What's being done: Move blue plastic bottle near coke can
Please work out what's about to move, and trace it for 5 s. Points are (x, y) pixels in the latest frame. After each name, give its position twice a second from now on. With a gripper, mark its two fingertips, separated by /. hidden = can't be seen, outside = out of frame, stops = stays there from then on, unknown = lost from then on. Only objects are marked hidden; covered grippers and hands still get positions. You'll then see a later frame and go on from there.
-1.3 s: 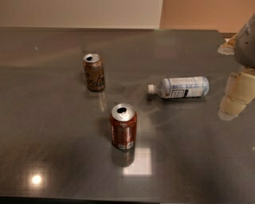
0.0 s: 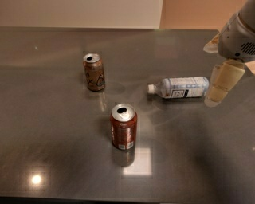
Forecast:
blue plastic bottle: (180, 88) (180, 88) (180, 88) (180, 88) (180, 88) (180, 88) (179, 90) (180, 92) (177, 97) (171, 105) (164, 111)
robot gripper: (211, 104)/(206, 49) (197, 100)/(194, 52) (186, 98)/(183, 56) (189, 101)/(184, 59) (193, 104)/(186, 63) (195, 106)/(187, 69) (193, 100)/(188, 79) (194, 102)/(189, 80) (192, 107)/(187, 85) (187, 115)/(181, 92) (180, 122)/(174, 98)

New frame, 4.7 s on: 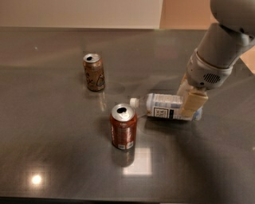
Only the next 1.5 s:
blue plastic bottle: (169, 107) (163, 113) (160, 118) (159, 120)
robot gripper: (184, 118)/(178, 94) (179, 125)/(172, 100) (177, 130)/(170, 105) (175, 133)/(169, 108)

